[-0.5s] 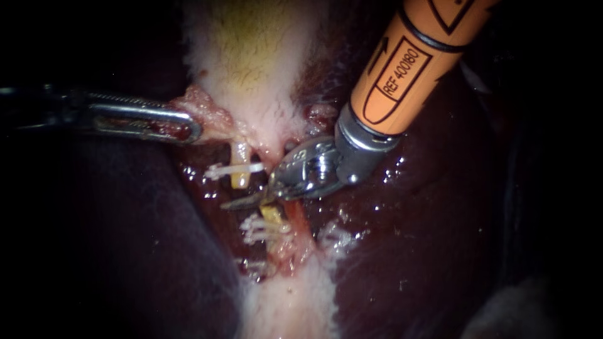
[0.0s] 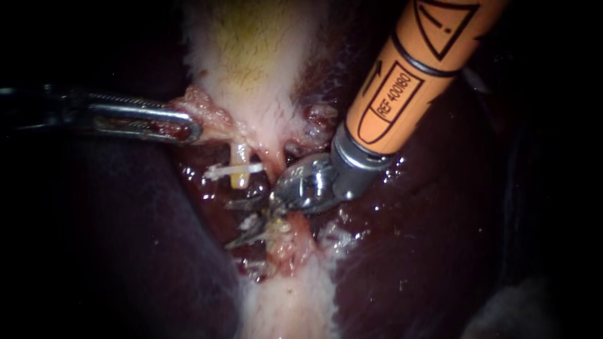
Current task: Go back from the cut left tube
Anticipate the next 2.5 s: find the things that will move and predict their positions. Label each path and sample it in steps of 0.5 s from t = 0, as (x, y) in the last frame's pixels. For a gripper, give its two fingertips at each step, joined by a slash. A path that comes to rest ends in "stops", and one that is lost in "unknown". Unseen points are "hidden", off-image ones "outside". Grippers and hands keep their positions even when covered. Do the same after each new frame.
left gripper: (200, 127)/(196, 137) (200, 127)/(196, 137) (199, 126)/(195, 135) (199, 125)/(196, 135) (209, 127)/(205, 136) (232, 130)/(227, 140)
right gripper: (225, 206)/(225, 247) (245, 205)/(247, 251) (316, 189)/(310, 245) (357, 179)/(352, 235) (375, 174)/(374, 230) (376, 174)/(375, 230)

